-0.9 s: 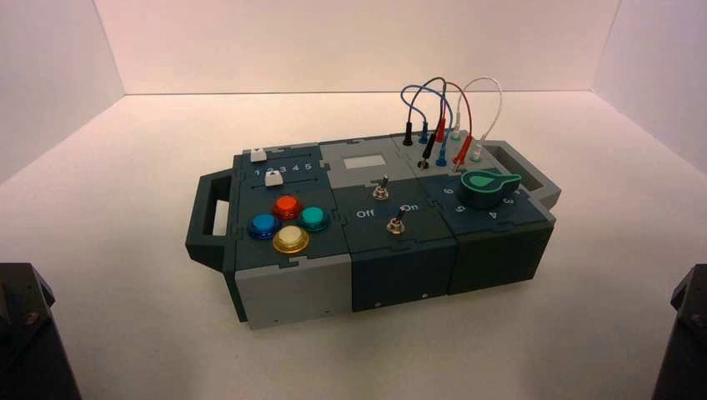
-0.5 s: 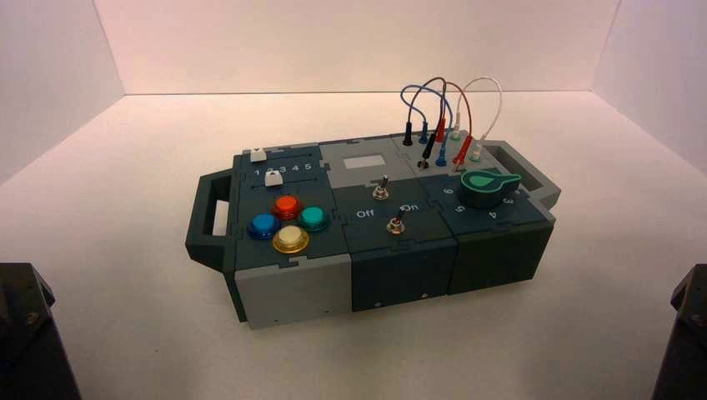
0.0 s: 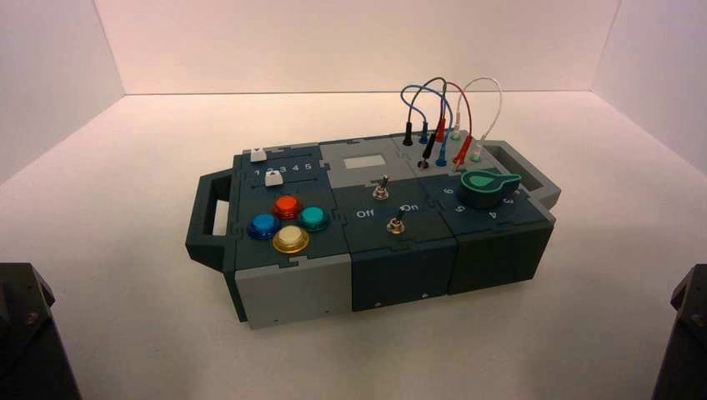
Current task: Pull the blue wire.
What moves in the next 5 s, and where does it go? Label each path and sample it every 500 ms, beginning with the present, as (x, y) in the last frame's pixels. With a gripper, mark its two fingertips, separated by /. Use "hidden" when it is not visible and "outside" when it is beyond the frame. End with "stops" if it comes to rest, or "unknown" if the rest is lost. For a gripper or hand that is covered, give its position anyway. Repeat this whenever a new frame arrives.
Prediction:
robot's left gripper: outside (173, 36)/(174, 36) (221, 69)/(221, 69) (246, 78)/(246, 78) (261, 88)/(261, 88) (261, 83)/(261, 83) (260, 80)/(260, 80) (260, 77)/(260, 77) (264, 64)/(264, 64) stops
robot's right gripper: outside (564, 52)/(564, 52) (507, 100)/(530, 103) (475, 126)/(496, 128) (444, 135)/(476, 137) (427, 146)/(467, 147) (427, 153)/(467, 152) (428, 151)/(467, 149) (428, 148)/(467, 147) (431, 152)/(453, 151) (440, 139)/(447, 139)

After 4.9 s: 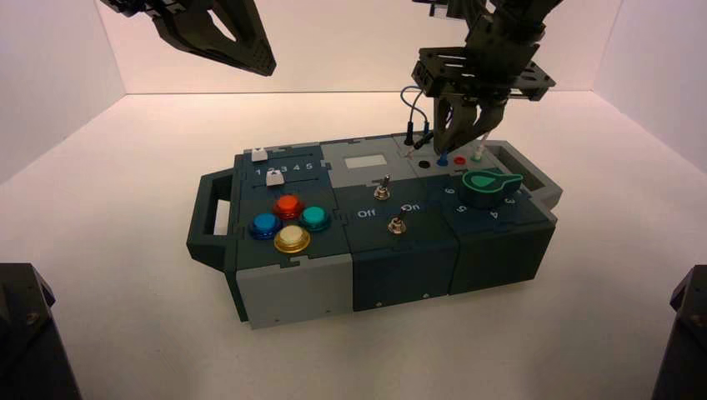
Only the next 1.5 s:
robot's right gripper: (439, 147)/(446, 147) (436, 122)/(444, 122) (419, 124)/(444, 124) (409, 90)/(462, 93)

